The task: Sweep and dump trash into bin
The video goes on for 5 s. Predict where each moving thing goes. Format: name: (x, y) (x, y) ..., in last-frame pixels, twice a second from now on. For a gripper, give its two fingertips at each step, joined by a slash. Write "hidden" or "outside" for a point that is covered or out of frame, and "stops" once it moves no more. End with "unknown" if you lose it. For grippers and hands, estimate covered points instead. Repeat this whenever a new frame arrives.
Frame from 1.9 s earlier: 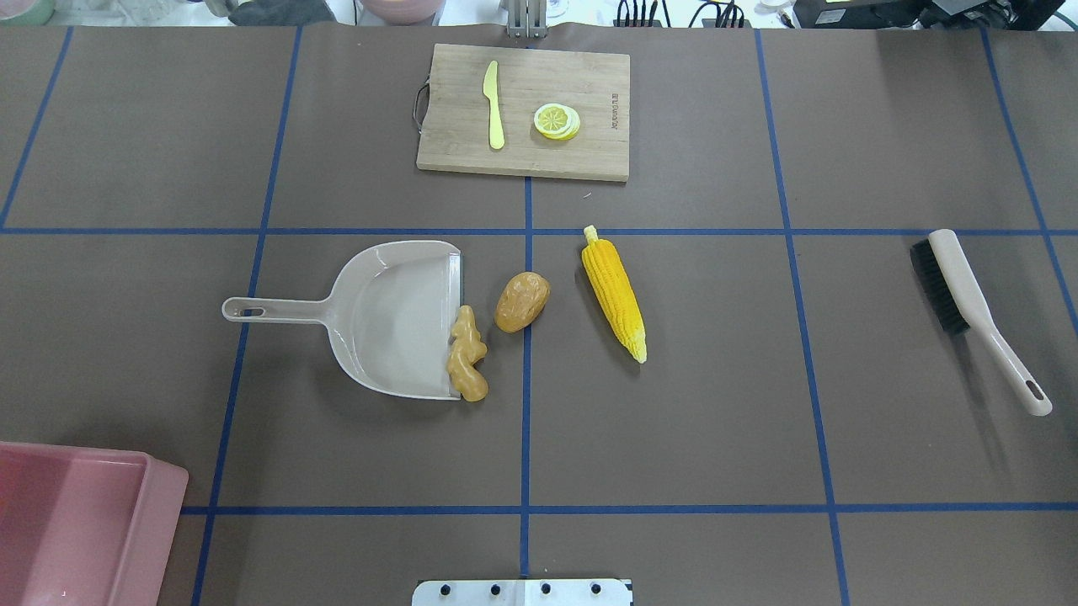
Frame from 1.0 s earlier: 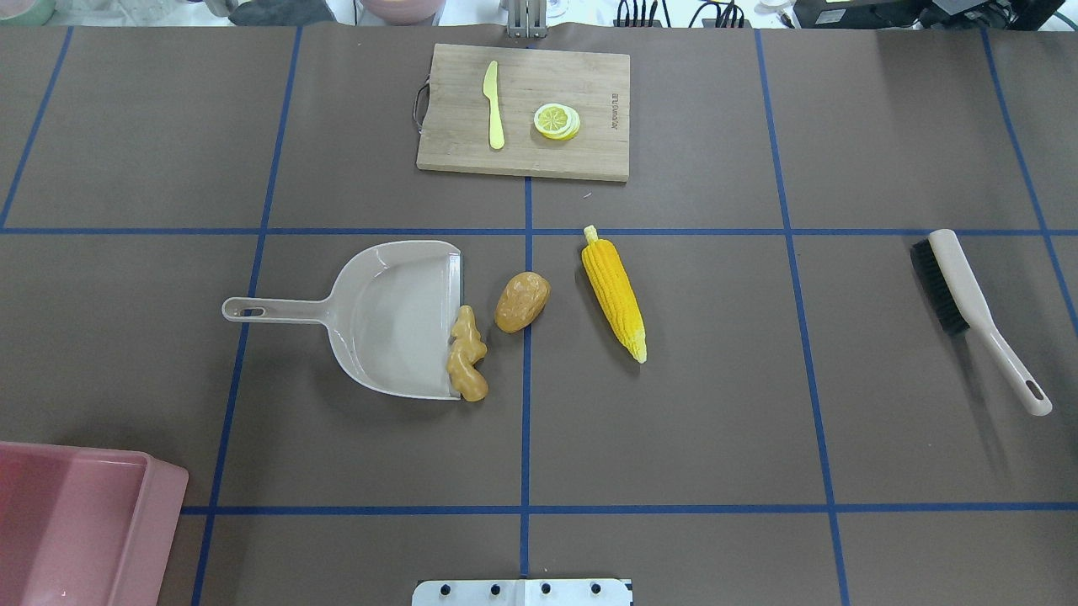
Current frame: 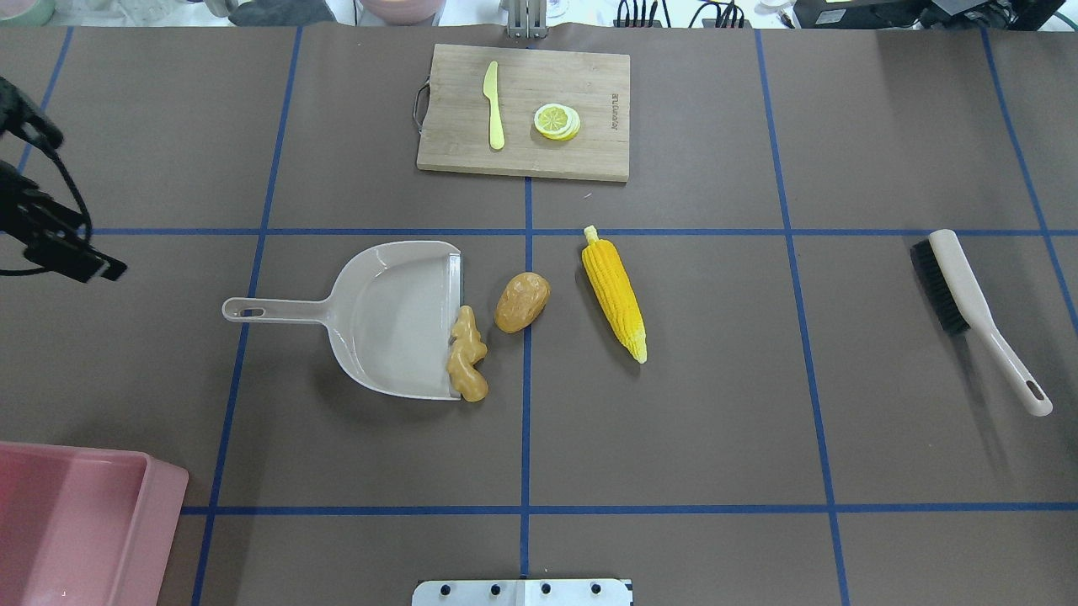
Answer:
robot's left gripper: (80, 227)/(117, 271) (184, 257)/(199, 315) (194, 237)/(192, 303) (240, 251)/(235, 316) (259, 252)/(252, 317) (269, 264)/(265, 326) (287, 276)/(284, 336) (296, 286)/(292, 346) stops
robot's right gripper: outside outside outside (999, 228)/(1057, 232) (944, 317)/(1000, 311) (949, 355)/(1008, 349) (977, 385)/(1037, 377) (982, 387)/(1040, 379) (968, 372)/(1004, 367) (972, 361)/(1004, 357) (980, 364)/(996, 362)

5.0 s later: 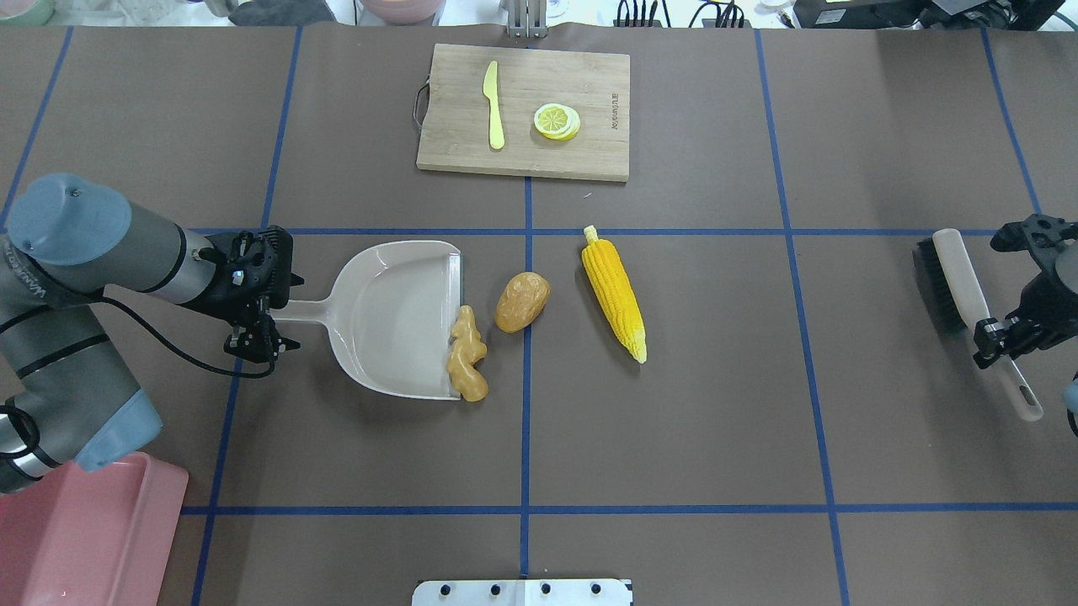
hand brush with black bristles: (972, 313) (953, 279) (901, 224) (828, 241) (754, 259) (700, 287) (673, 307) (644, 315) (617, 314) (592, 321) (566, 326)
yellow corn cob: (615, 295) (615, 295) (615, 295) (615, 295) (615, 295) (615, 295) (615, 295) (606, 295) (579, 299) (557, 302) (533, 303)
brown potato: (522, 301) (522, 301) (522, 301) (522, 301) (522, 301) (522, 301) (522, 301) (522, 301) (519, 301) (512, 301) (494, 301)
robot's left gripper: (304, 288)/(299, 346) (302, 291)/(299, 349) (297, 301)/(293, 359) (290, 306)/(285, 363) (295, 299)/(292, 357) stops
robot's right gripper: (979, 364)/(996, 362) (977, 341)/(993, 341) (900, 270)/(916, 271) (797, 267)/(813, 265) (729, 307)/(746, 304) (697, 340)/(716, 339) (678, 369)/(696, 367) (647, 363)/(664, 361) (616, 361)/(633, 359) (585, 366)/(603, 365) (564, 377)/(581, 376)

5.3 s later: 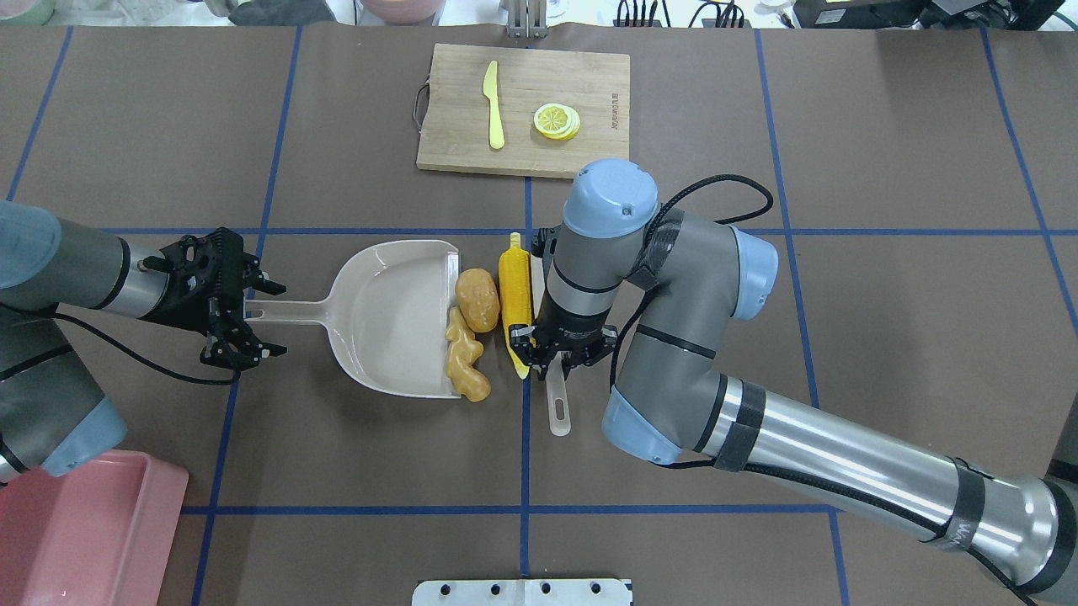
hand brush with black bristles: (549, 328) (514, 338) (487, 355) (473, 357) (453, 349) (446, 346) (461, 351) (471, 354) (453, 345) (435, 337) (439, 332)
yellow corn cob: (517, 303) (482, 304) (459, 299) (451, 296) (432, 291) (427, 292) (433, 296) (431, 296) (419, 294) (408, 292) (403, 292)
brown potato: (477, 300) (445, 306) (424, 305) (414, 305) (395, 301) (389, 301) (389, 301) (387, 301) (379, 302) (370, 303) (366, 303)
ginger root: (465, 355) (449, 366) (437, 369) (426, 372) (401, 377) (396, 375) (398, 375) (397, 375) (392, 372) stops
robot's right gripper: (540, 378)/(557, 378) (507, 388)/(524, 389) (480, 403)/(498, 404) (455, 400)/(473, 402) (433, 393)/(452, 396) (429, 391)/(447, 395) (452, 401)/(469, 404) (464, 397)/(482, 399) (430, 383)/(448, 386) (402, 378)/(421, 381) (420, 375)/(438, 378)

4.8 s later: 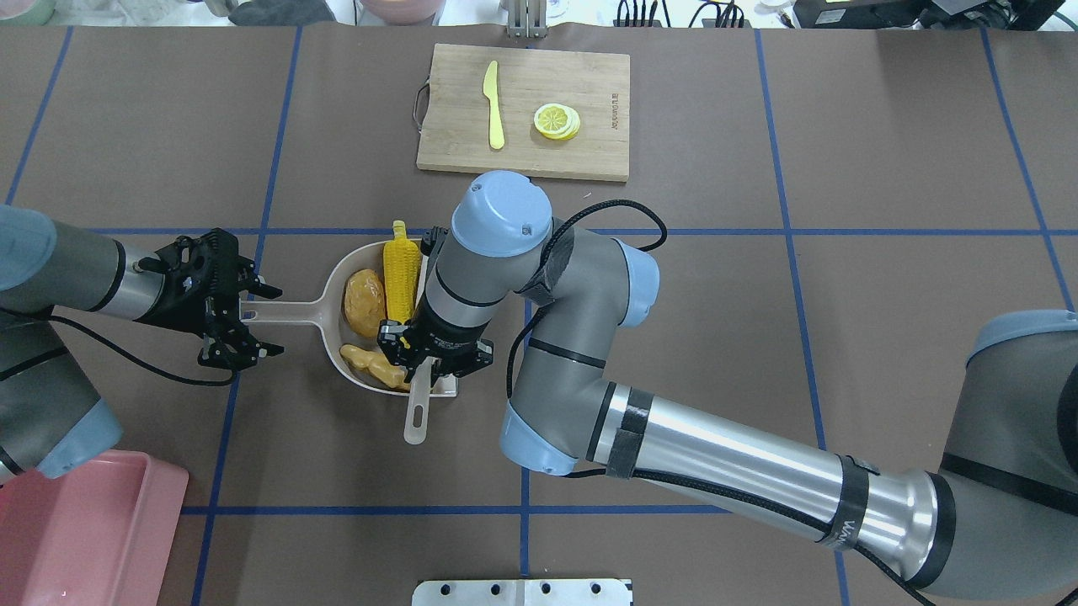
beige dustpan: (371, 316) (371, 316) (371, 316) (373, 313) (377, 309) (380, 305) (388, 291) (330, 285) (212, 290) (82, 316) (17, 371)
hand brush with black bristles: (426, 333) (452, 330) (477, 327) (564, 314) (664, 300) (763, 285) (840, 278) (878, 297) (880, 300) (873, 301) (869, 301)
yellow corn cob: (403, 291) (403, 292) (404, 293) (405, 289) (406, 285) (407, 280) (417, 264) (362, 256) (248, 257) (112, 283) (27, 337)
brown potato: (366, 303) (366, 303) (366, 303) (367, 300) (369, 297) (370, 293) (376, 279) (319, 276) (201, 286) (72, 323) (4, 390)
ginger root: (386, 369) (387, 369) (387, 369) (392, 366) (397, 362) (402, 359) (412, 347) (361, 346) (254, 352) (130, 378) (50, 433)
robot's left gripper: (284, 299)/(284, 351) (284, 299)/(284, 351) (285, 302)/(286, 348) (288, 308)/(289, 340) (290, 312)/(290, 336) (294, 311)/(295, 333) (299, 298)/(300, 321) (240, 301)/(242, 326) (113, 316)/(118, 342) outside outside
robot's right gripper: (409, 380)/(427, 383) (435, 367)/(453, 371) (498, 380)/(516, 383) (598, 374)/(617, 376) (670, 359)/(689, 360) (760, 337)/(779, 336) (843, 332)/(862, 329) (884, 350)/(902, 348) (884, 351)/(902, 349) (876, 353)/(894, 352) (871, 353)/(888, 351)

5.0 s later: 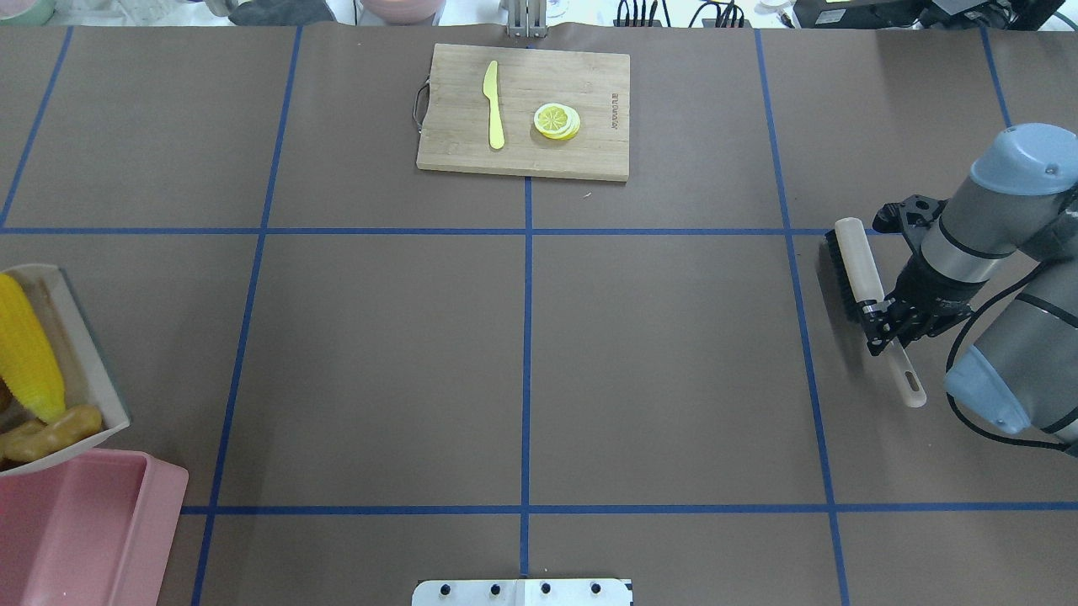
beige dustpan: (13, 374) (16, 469) (10, 525) hidden hidden hidden hidden hidden hidden hidden hidden
yellow corn cob: (22, 340) hidden hidden hidden hidden (91, 551) (105, 539) stops
brown potato: (0, 394) hidden hidden hidden hidden (5, 577) hidden hidden hidden hidden hidden
ginger root: (45, 436) (0, 537) (0, 579) hidden hidden hidden (45, 481) stops
robot's right gripper: (871, 353)/(888, 351) (870, 353)/(888, 352) (863, 350)/(880, 349) (854, 348)/(884, 347) (842, 342)/(905, 339) (866, 299)/(932, 299) (911, 225)/(983, 225) (942, 193)/(1018, 195) (961, 180)/(1038, 184) (967, 181)/(1044, 185) (970, 185)/(1047, 189)

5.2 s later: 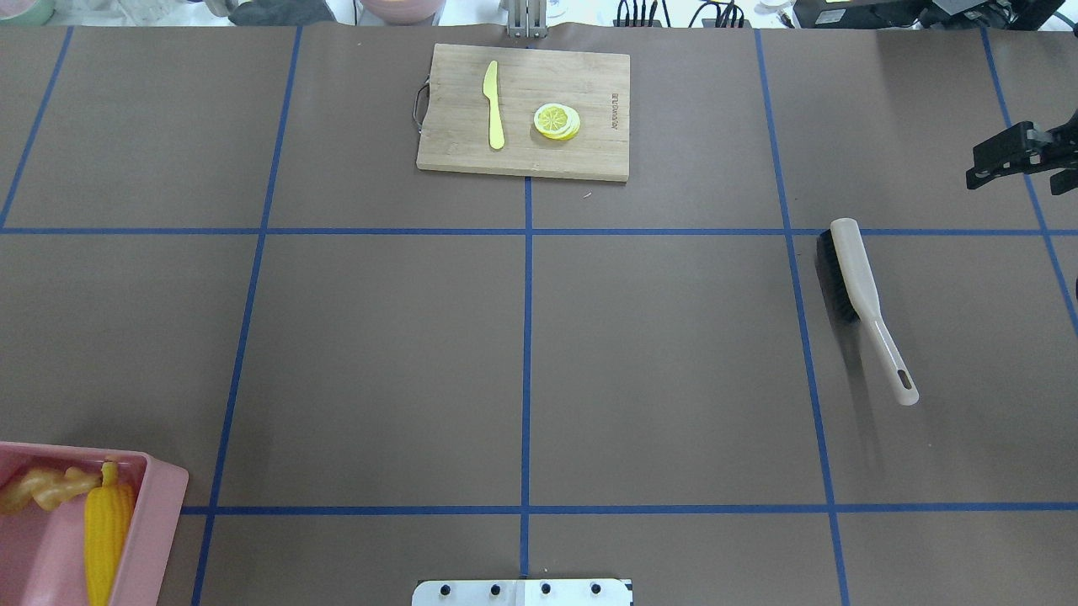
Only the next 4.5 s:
beige dustpan: hidden hidden hidden hidden (9, 510) (36, 463) (124, 428) (250, 388) (349, 349) (382, 330)
robot's left gripper: outside outside outside outside outside outside (30, 419)/(28, 452) (172, 372)/(171, 401) (252, 345)/(251, 372) (294, 310)/(290, 335)
robot's right gripper: (971, 185)/(1048, 189) (970, 186)/(1048, 190) (972, 187)/(1049, 191) (973, 188)/(1051, 192) (977, 190)/(1055, 194) (1063, 179)/outside outside outside outside outside

